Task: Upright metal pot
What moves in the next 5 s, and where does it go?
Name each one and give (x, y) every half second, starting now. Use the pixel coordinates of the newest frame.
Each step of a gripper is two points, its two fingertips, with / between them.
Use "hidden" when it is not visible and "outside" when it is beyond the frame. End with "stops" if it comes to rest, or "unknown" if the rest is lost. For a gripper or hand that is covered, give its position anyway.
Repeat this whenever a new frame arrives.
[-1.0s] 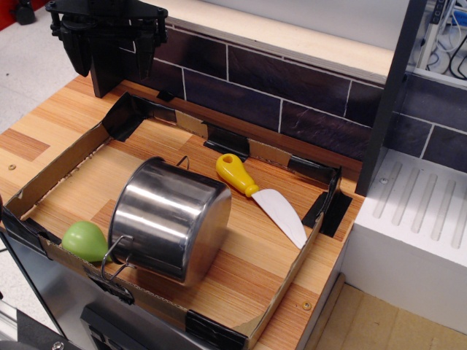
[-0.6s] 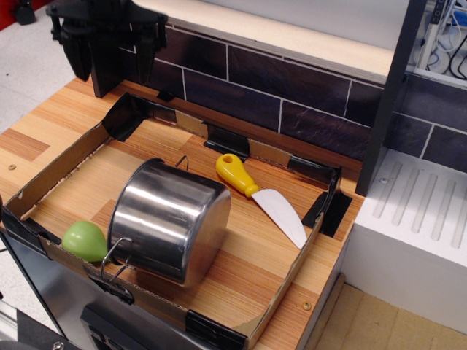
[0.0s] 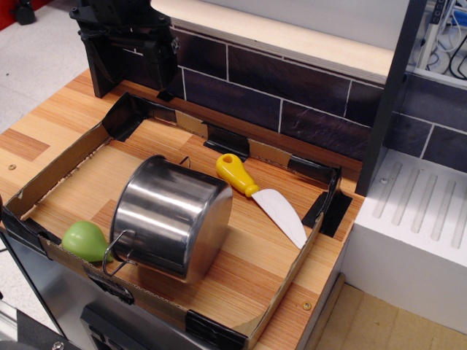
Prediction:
metal pot: (171, 218) (170, 221) (169, 222) (169, 221) (170, 220) (172, 217) (164, 203) (154, 187) (147, 185) (139, 184) (130, 183)
black robot gripper: (113, 81)/(163, 89) (105, 92)/(154, 100) (91, 120)/(124, 132) (84, 150)/(101, 156) (109, 186)/(121, 195) (131, 212)/(141, 221) (128, 214)/(141, 222) (120, 211)/(137, 218) (125, 208)/(144, 215) (127, 205)/(146, 211) (129, 201)/(149, 206)

